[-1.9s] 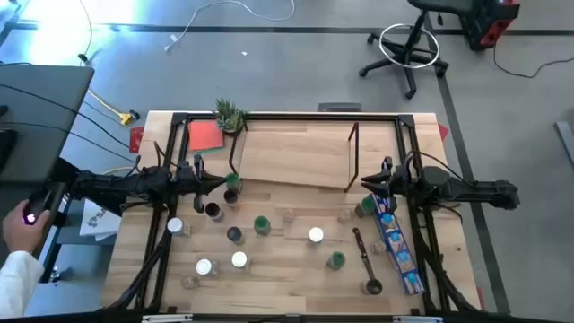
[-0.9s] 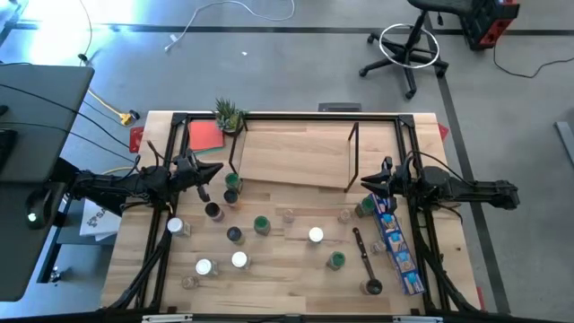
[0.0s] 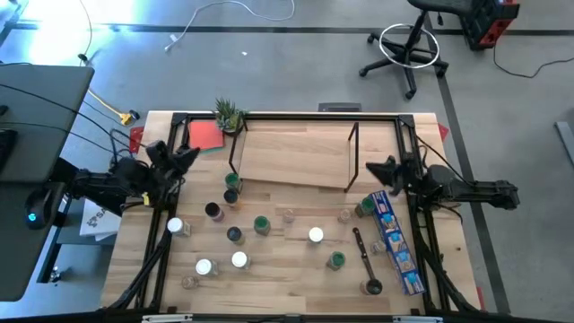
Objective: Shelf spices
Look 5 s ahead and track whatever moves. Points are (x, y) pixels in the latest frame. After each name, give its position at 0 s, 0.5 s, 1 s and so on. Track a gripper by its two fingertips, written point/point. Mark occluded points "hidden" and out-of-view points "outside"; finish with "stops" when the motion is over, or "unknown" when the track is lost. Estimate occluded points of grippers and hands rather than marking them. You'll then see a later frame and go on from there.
small clear bottle: (343, 216) (343, 216) (343, 216) (343, 216) (343, 216) (343, 216) (343, 231) (346, 255) stops
robot's left gripper: (203, 151)/(202, 151) (239, 172)/(239, 172) (253, 161)/(254, 163) (230, 131)/(239, 135) (232, 126)/(241, 130) (235, 134)/(245, 138) (241, 141)/(242, 141) (239, 136)/(241, 136) (239, 135)/(241, 135) stops
robot's right gripper: (365, 165)/(365, 164) (381, 143)/(381, 142) (378, 133)/(378, 131) (362, 133)/(371, 130) (353, 142)/(366, 139) (365, 134)/(379, 132) (363, 131)/(376, 129) stops

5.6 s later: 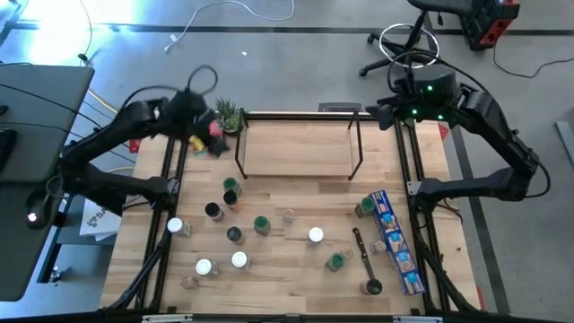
purple spice bottle with black cap: (214, 212) (214, 212) (214, 212) hidden hidden (258, 192) (261, 170) (265, 144) (267, 128) stops
robot's left gripper: (224, 148)/(230, 151) (198, 199)/(202, 207) (202, 200)/(210, 215) (209, 200)/(217, 215) (207, 207)/(212, 217) (233, 194)/(237, 204) (271, 133)/(277, 142) (263, 119)/(268, 128) (260, 118)/(266, 127) (261, 119)/(268, 129) (259, 113)/(268, 124)
robot's right gripper: (366, 108)/(376, 102) (363, 106)/(373, 99) (362, 106)/(373, 99) (362, 104)/(372, 97) (362, 104)/(372, 97) (360, 100)/(370, 92) (362, 105)/(372, 99) (362, 109)/(373, 104) stops

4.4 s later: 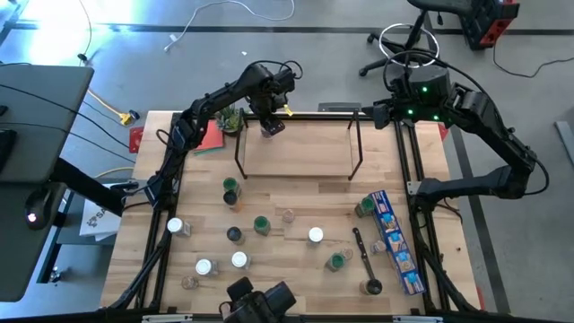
orange spice bottle with black cap: (232, 201) (232, 201) (232, 201) (232, 201) hidden hidden hidden hidden (267, 179) (270, 161) (268, 148)
robot's left gripper: (261, 119)/(268, 129) (259, 115)/(268, 126) (259, 120)/(265, 135) (222, 176)/(228, 190) (216, 207)/(230, 213) (222, 203)/(238, 209) (226, 200)/(241, 205) (229, 204)/(240, 208) (244, 195)/(251, 203) (269, 146)/(277, 153) (261, 141)/(270, 150)
robot's right gripper: (362, 109)/(373, 104) (362, 109)/(373, 104) (361, 106)/(371, 100) (358, 98)/(368, 90) stops

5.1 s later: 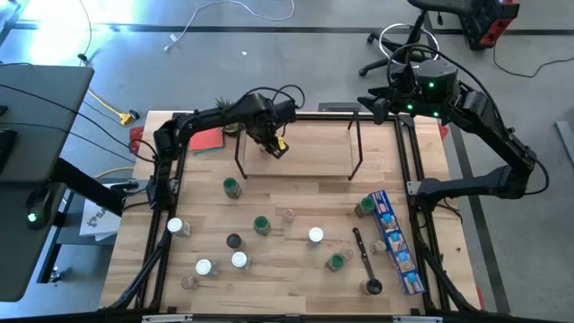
purple spice bottle with black cap: hidden hidden hidden hidden hidden (266, 128) (266, 128) (271, 127) (280, 130) stops
robot's left gripper: (260, 140)/(269, 148) (260, 140)/(269, 149) (260, 140)/(269, 149) (259, 140)/(270, 150) (262, 109)/(275, 118) (259, 114)/(272, 120) (261, 118)/(272, 125) (266, 119)/(274, 125) (278, 120)/(286, 126) (278, 113)/(290, 122) (267, 130)/(269, 146)

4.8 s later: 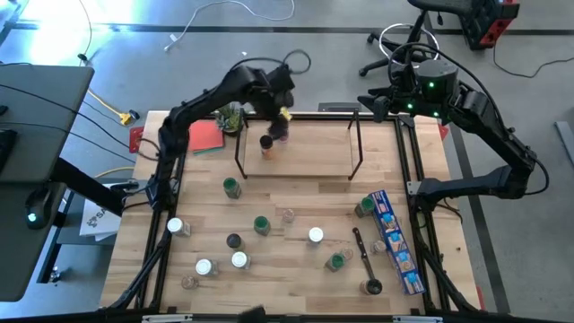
orange spice bottle with black cap: (267, 148) (267, 148) hidden hidden (256, 129) stops
robot's left gripper: (274, 118)/(280, 132) (262, 133)/(265, 149) (264, 136)/(268, 149) (255, 126)/(259, 136) (249, 120)/(254, 130) (247, 118)/(254, 131) (269, 112)/(273, 126) (275, 115)/(279, 131) (277, 120)/(279, 130) (271, 116)/(274, 126) (271, 117)/(274, 128)

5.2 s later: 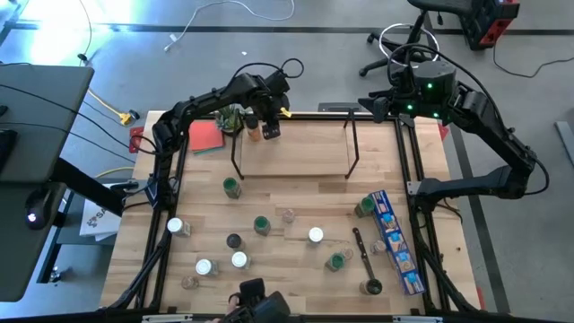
tan spice bottle with black cap: (371, 287) (371, 287) (371, 287) (371, 287) (371, 287) hidden hidden hidden hidden hidden (293, 132)
robot's left gripper: (271, 117)/(274, 129) (271, 109)/(276, 124) (273, 125)/(277, 141) (251, 133)/(260, 150) (247, 137)/(253, 155) (250, 139)/(257, 157) (250, 141)/(257, 158) (242, 124)/(250, 142) (225, 112)/(235, 130) (219, 119)/(229, 135) (218, 120)/(230, 133)
robot's right gripper: (359, 100)/(368, 95) (359, 100)/(368, 95) (355, 116)/(362, 109) (374, 233)/(369, 220) (381, 290)/(377, 273) (375, 300)/(374, 280) (370, 299)/(370, 280) (378, 268)/(381, 256) (330, 167)/(337, 160) (298, 136)/(305, 130) (291, 136)/(299, 129)

